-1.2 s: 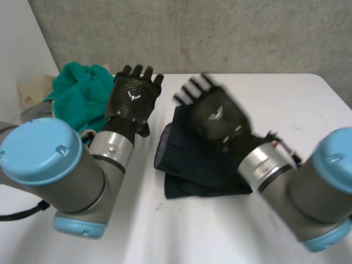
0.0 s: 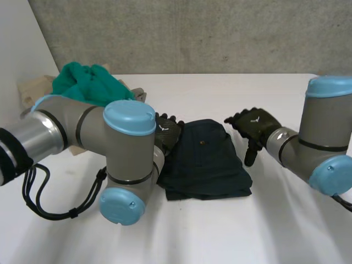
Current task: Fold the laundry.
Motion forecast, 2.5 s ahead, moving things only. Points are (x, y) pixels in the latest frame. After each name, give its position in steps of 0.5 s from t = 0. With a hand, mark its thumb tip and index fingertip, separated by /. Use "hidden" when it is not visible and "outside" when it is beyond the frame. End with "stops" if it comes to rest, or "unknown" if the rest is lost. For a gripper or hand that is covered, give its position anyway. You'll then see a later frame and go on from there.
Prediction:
dark navy folded shorts: (201, 160) (201, 160) (201, 160) (242, 142) (282, 123) (322, 104)
left black robot hand: (167, 162)/(181, 123) (172, 163)/(191, 114) (175, 166)/(198, 107) (188, 164)/(214, 104) (201, 162)/(231, 100) (215, 161)/(247, 96)
right black robot hand: (248, 164)/(225, 121) (248, 164)/(233, 117) (250, 170)/(245, 121) (281, 149)/(277, 111) (313, 129)/(309, 101) (344, 108)/(341, 91)

